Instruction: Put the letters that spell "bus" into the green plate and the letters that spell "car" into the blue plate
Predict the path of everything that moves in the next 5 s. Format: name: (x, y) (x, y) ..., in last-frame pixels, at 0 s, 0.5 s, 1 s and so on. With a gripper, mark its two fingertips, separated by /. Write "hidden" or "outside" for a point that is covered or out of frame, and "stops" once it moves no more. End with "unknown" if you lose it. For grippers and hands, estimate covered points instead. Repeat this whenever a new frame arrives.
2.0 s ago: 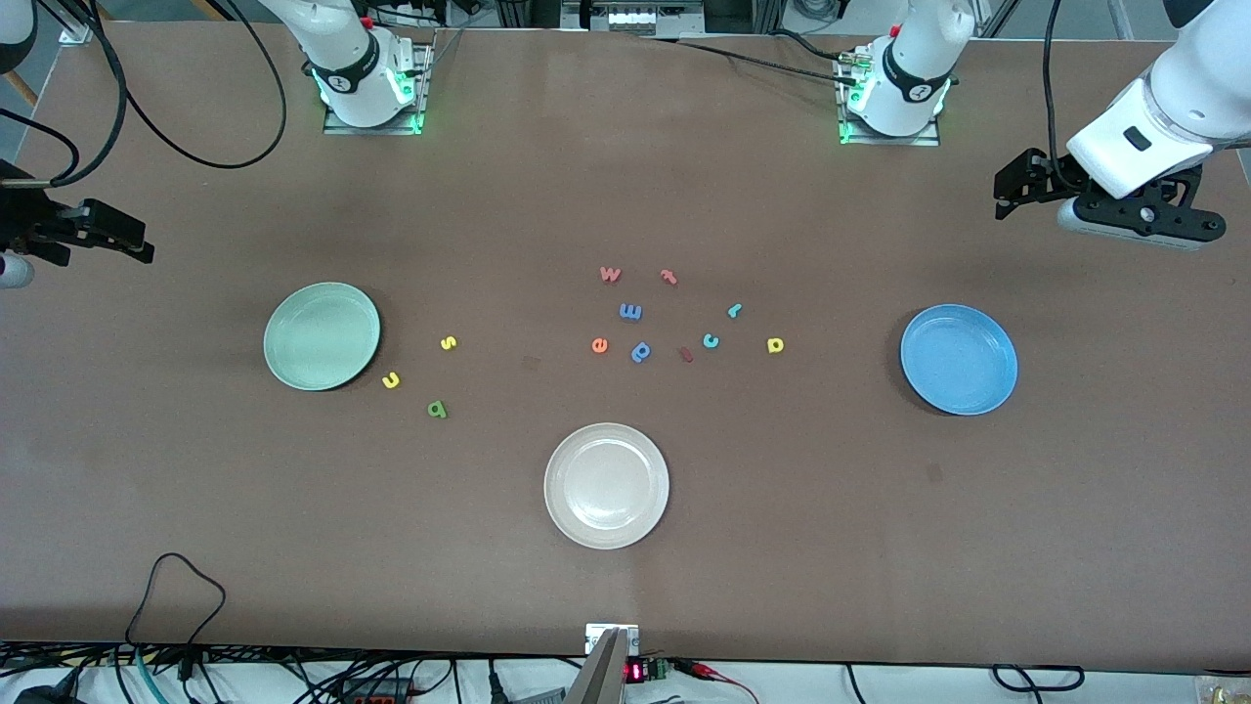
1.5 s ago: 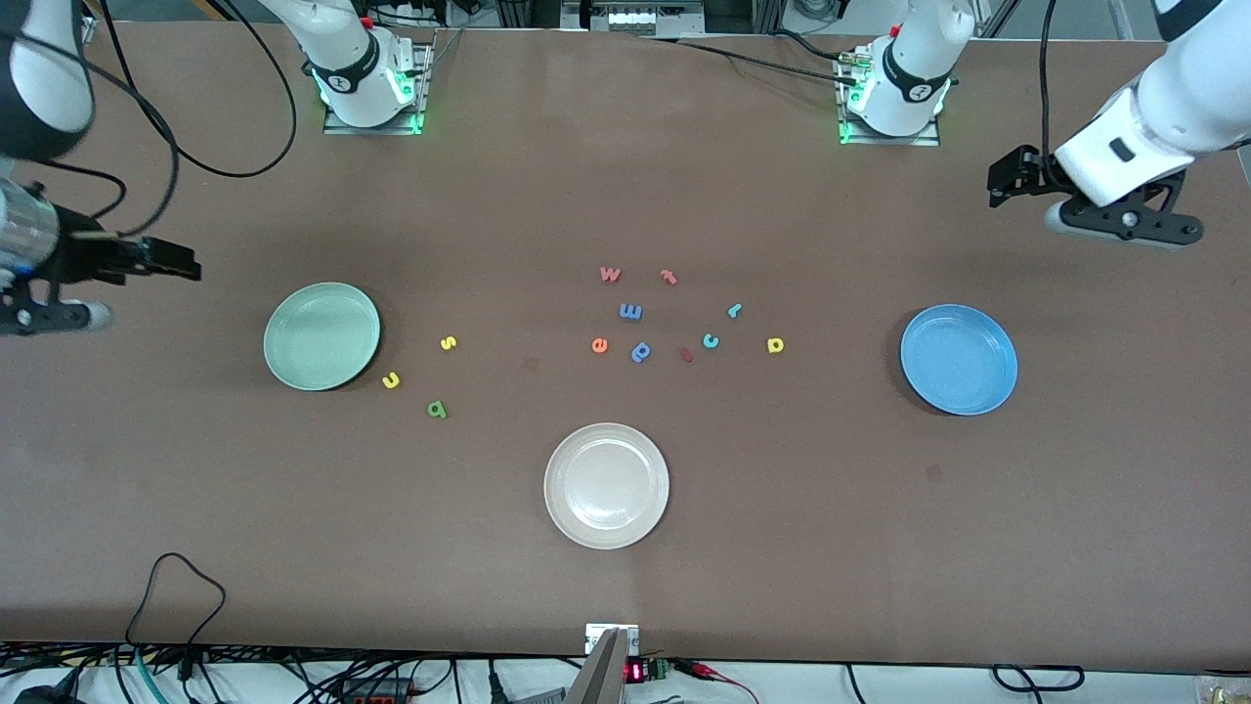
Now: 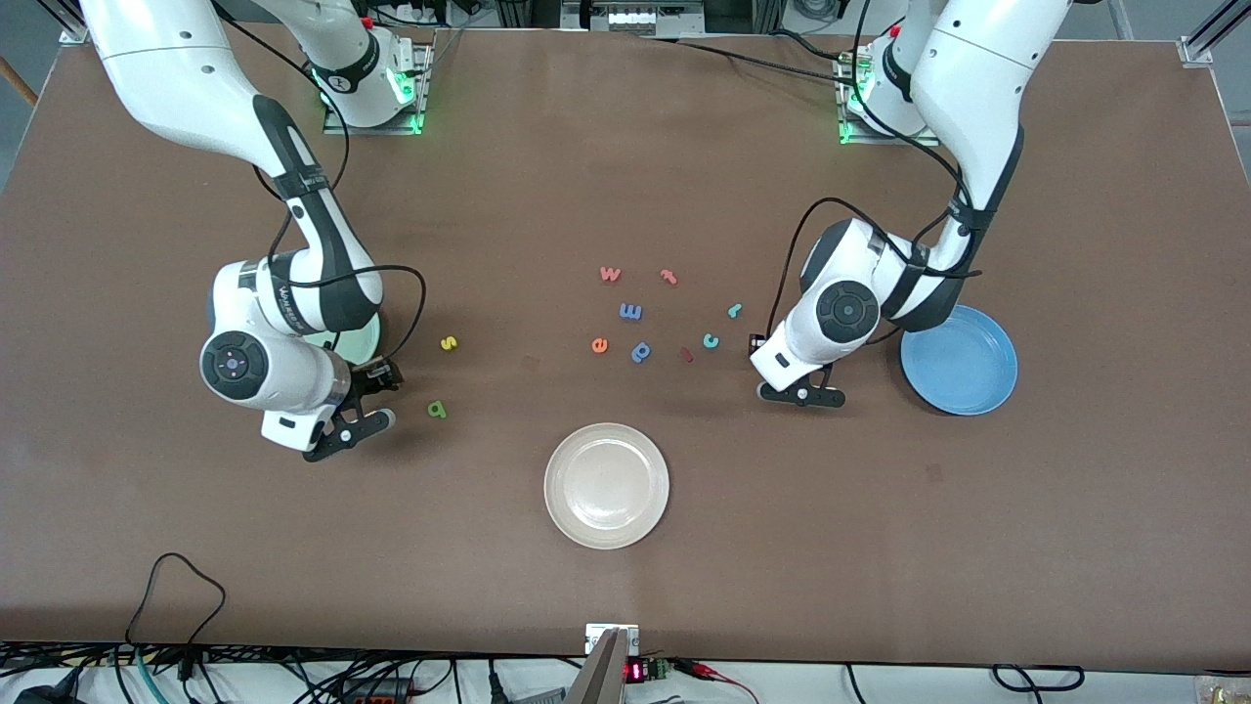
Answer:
robot's left gripper: (760, 355)/(797, 359) (759, 347)/(792, 351) (764, 347)/(778, 349) (815, 348)/(832, 351) (956, 368)/(973, 372) (927, 367)/(947, 373) (903, 341)/(957, 361) (771, 315)/(819, 344) (693, 323)/(732, 349) (695, 329)/(724, 353) (706, 340)/(717, 349)
robot's right gripper: (356, 402)/(392, 385) (370, 401)/(396, 384) (379, 395)/(404, 377) (382, 392)/(403, 376) (387, 386)/(398, 378) (331, 389)/(344, 381) (300, 351)/(313, 344) (283, 365)/(322, 346) (353, 389)/(395, 367) (417, 402)/(442, 386) (424, 412)/(448, 397)

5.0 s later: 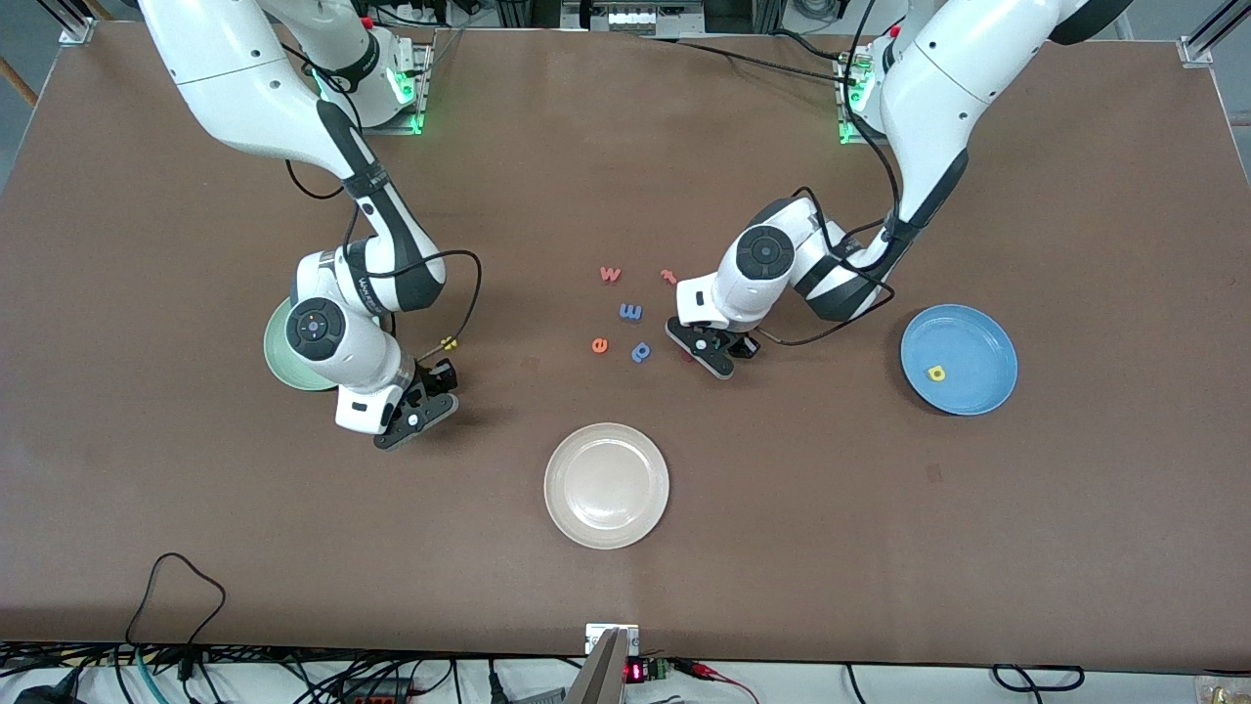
robot's left gripper: (707, 339)/(718, 348) (807, 335)/(821, 343) (931, 337)/(946, 344) (932, 337)/(962, 351) (841, 297)/(889, 324) (722, 280)/(761, 315) (721, 290)/(751, 319) (718, 287)/(741, 307) (724, 298)/(742, 313) (740, 313)/(744, 317) (833, 333)/(839, 336)
robot's right gripper: (424, 412)/(448, 397) (429, 413)/(450, 400) (430, 413)/(447, 402) (431, 413)/(444, 405) (397, 392)/(411, 384) (329, 336)/(343, 330) (296, 335)/(333, 321) (353, 353)/(384, 338) (422, 363)/(447, 349) (437, 368)/(461, 354) (435, 356)/(458, 342)

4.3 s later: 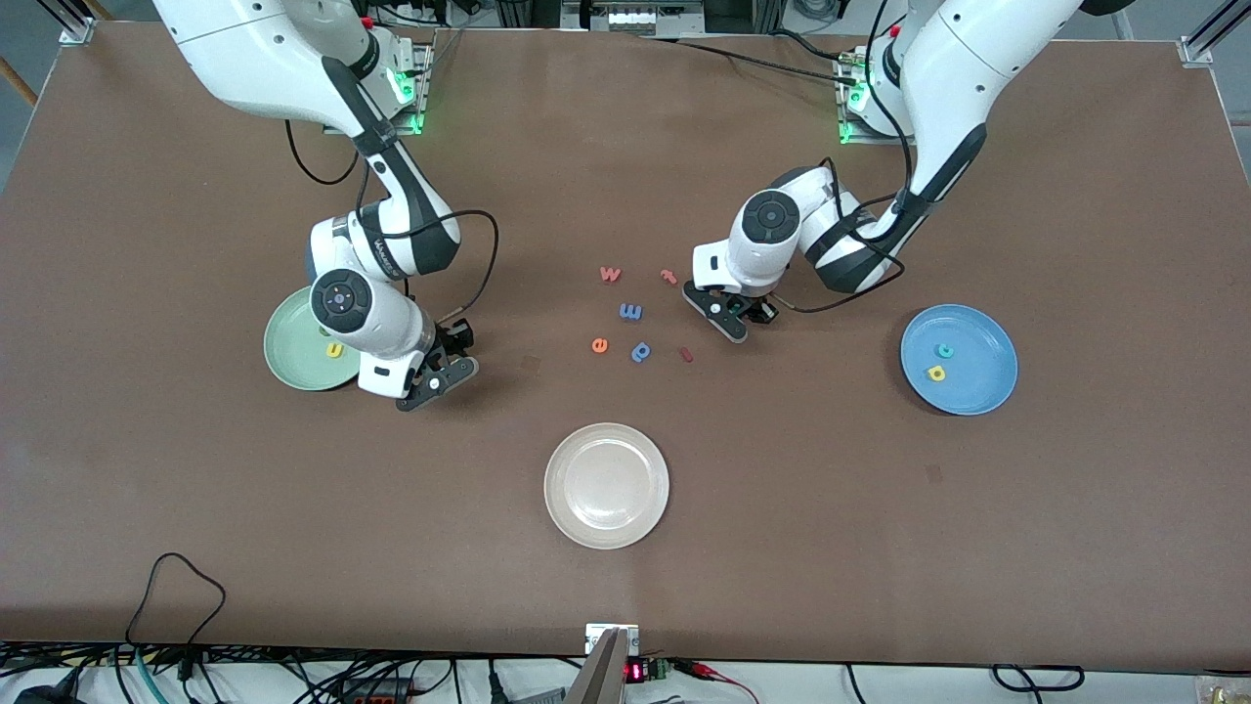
robot's left gripper: (730, 306)/(740, 315) (778, 326)/(782, 329) (897, 337)/(903, 340) (980, 352)/(985, 354) (974, 355)/(996, 367) (983, 315)/(1037, 346) (1012, 276)/(1082, 302) (1019, 291)/(1094, 303) (1047, 312)/(1127, 317) (1015, 275)/(1090, 284) (1001, 257)/(1075, 267)
robot's right gripper: (439, 367)/(462, 353) (435, 362)/(458, 348) (433, 354)/(456, 340) (438, 355)/(460, 341) (438, 355)/(460, 341) (438, 355)/(458, 342) (441, 352)/(454, 344) (435, 354)/(447, 346) (325, 352)/(340, 345) (286, 342)/(304, 335) (253, 355)/(296, 339)

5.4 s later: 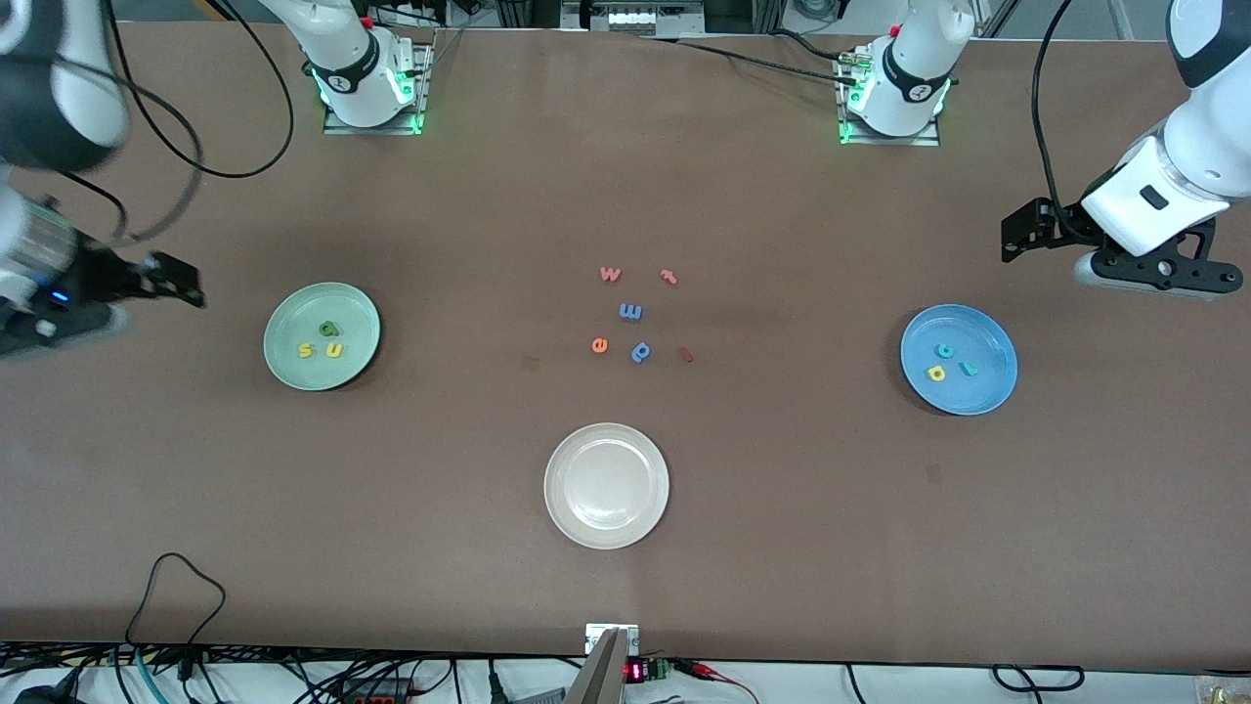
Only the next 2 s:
robot's right gripper: (129, 321)/(199, 301) (63, 272)/(137, 263) (66, 267)/(141, 261) (67, 267)/(141, 260) (61, 258)/(137, 257)

